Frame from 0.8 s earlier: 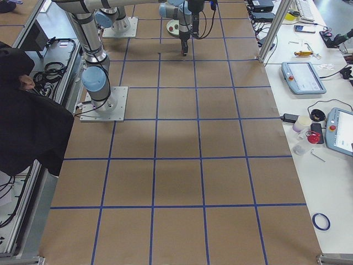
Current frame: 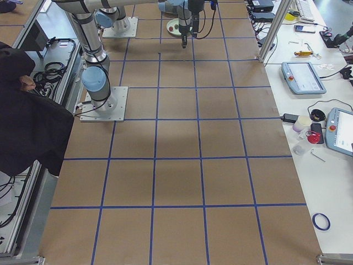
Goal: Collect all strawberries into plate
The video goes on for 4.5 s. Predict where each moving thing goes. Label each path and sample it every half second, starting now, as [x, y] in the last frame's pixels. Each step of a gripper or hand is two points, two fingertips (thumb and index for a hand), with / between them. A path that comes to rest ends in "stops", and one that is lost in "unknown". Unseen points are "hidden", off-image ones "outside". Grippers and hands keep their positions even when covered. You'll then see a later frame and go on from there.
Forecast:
red strawberry: [184, 47] [179, 35] [177, 28] stops
human hand: [33, 81]/[36, 86] [33, 81]/[36, 85] [33, 80]/[36, 84] [34, 77]/[38, 82] [35, 74]/[39, 80] outside outside outside outside outside
robot's left gripper: [183, 45]/[183, 48] [179, 28]/[179, 31] [174, 25]/[175, 28] [176, 22]/[177, 29] [187, 7]/[188, 16] outside outside outside stops

